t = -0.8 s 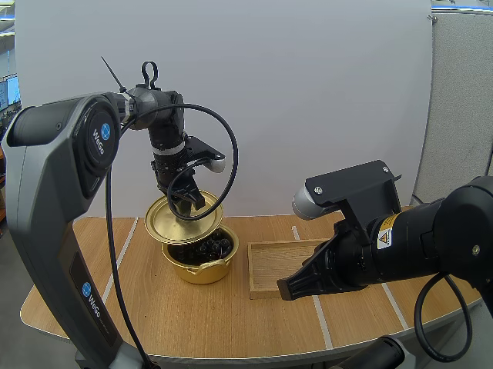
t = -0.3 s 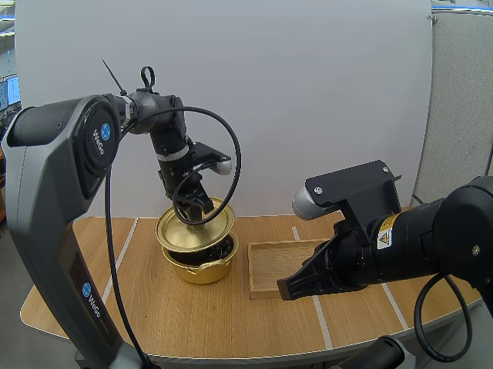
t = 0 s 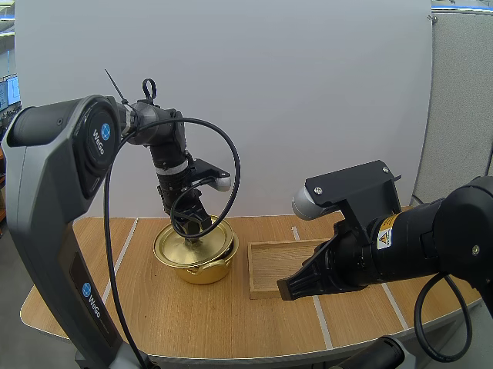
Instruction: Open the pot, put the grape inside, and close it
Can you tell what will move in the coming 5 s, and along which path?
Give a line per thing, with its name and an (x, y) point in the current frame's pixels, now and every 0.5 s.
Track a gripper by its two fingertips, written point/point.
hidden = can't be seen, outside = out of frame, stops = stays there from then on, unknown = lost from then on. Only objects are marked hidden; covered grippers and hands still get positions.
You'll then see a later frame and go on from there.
left gripper: (193, 237)/(193, 228) (195, 231)/(194, 223) (200, 236)/(200, 228) (202, 237)/(201, 229) (205, 240)/(201, 226) (203, 218)/(197, 198) (192, 157)/(188, 134) (180, 95)/(180, 70) (168, 123)/(152, 99) (156, 151)/(124, 128) (143, 179)/(96, 157)
right gripper: (282, 290)/(320, 254) (282, 290)/(320, 254) (282, 290)/(320, 254) (282, 290)/(320, 254) (282, 290)/(320, 254) (282, 290)/(320, 254) (282, 290)/(320, 254) (282, 290)/(320, 254) (290, 267)/(327, 231) (297, 244)/(334, 209) (305, 221)/(341, 187)

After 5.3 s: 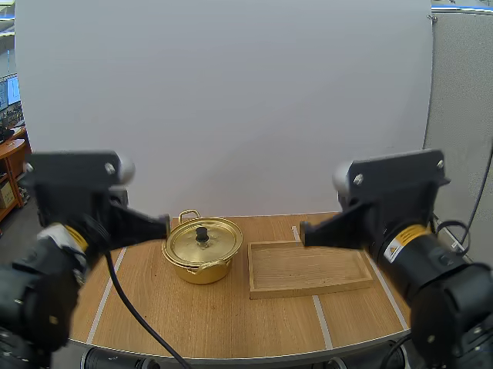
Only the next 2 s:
left gripper: (168, 228)/(122, 198) (176, 255)/(129, 217) (182, 281)/(136, 240) (184, 295)/(139, 256) (184, 296)/(139, 258)
right gripper: (303, 234)/(343, 199) (300, 257)/(337, 220) (296, 283)/(331, 246) (292, 306)/(324, 268) (291, 310)/(323, 272)

